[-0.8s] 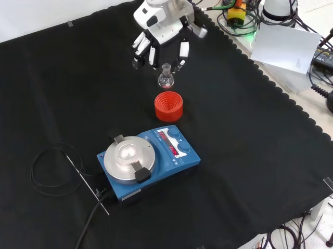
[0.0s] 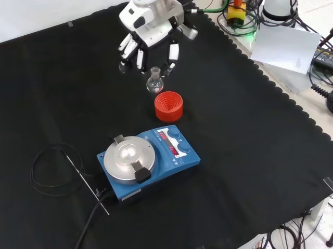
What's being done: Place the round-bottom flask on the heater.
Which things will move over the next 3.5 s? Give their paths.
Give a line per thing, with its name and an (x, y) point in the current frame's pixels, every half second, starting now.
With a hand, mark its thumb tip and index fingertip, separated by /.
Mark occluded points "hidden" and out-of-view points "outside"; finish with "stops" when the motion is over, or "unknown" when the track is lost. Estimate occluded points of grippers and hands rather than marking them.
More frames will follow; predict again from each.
round-bottom glass flask: (155, 82) (145, 96) (136, 112) (136, 128) (134, 136) (131, 141) (129, 144) (129, 146)
robot hand: (162, 77)/(147, 74) (152, 91)/(136, 90) (143, 106)/(127, 108) (144, 122)/(127, 124) (141, 130)/(125, 133) (138, 136)/(122, 139) (136, 138)/(120, 142) (136, 139)/(120, 143)

